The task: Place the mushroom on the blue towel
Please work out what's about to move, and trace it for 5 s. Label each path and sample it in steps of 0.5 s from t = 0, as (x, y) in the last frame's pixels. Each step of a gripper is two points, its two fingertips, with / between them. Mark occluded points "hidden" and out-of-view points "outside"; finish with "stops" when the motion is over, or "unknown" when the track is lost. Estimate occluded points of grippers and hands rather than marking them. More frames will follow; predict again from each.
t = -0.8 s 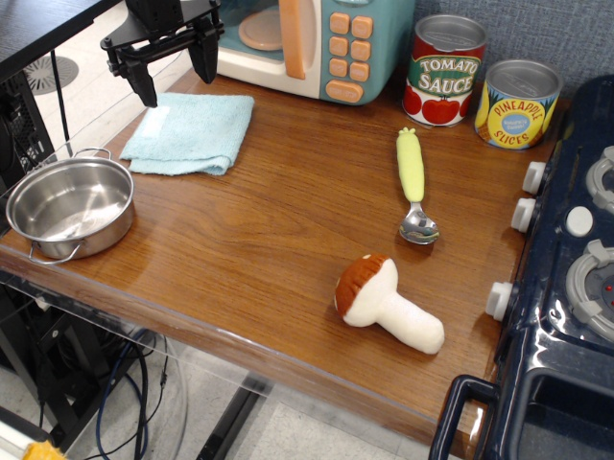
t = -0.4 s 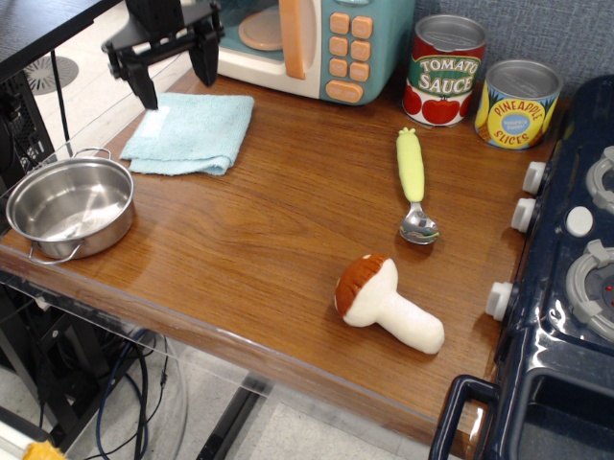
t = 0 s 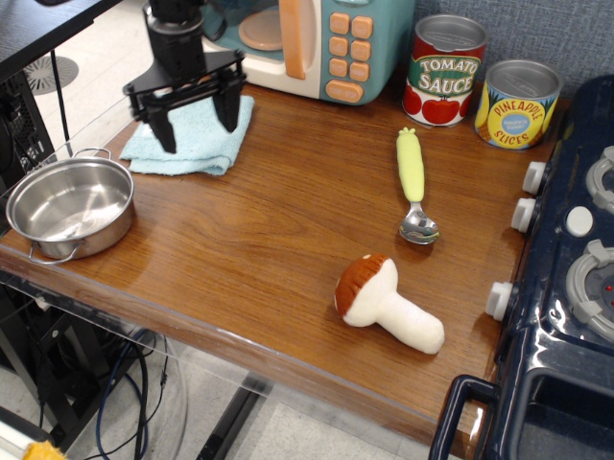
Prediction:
plush mushroom with brown cap: (386, 304) (386, 304) (386, 304) (386, 304) (373, 280) (342, 219) (312, 159) (248, 100) (200, 100) (180, 104) (178, 107)
black two-finger gripper: (171, 152)/(231, 131) (227, 188)/(299, 170) (275, 249)/(358, 248) (304, 282)/(378, 288) (312, 280)/(374, 288) (290, 225)/(334, 228) (268, 170)/(295, 167) (217, 112)/(237, 106) (178, 111)/(196, 106) (154, 116)/(184, 108) (143, 111)/(194, 97)

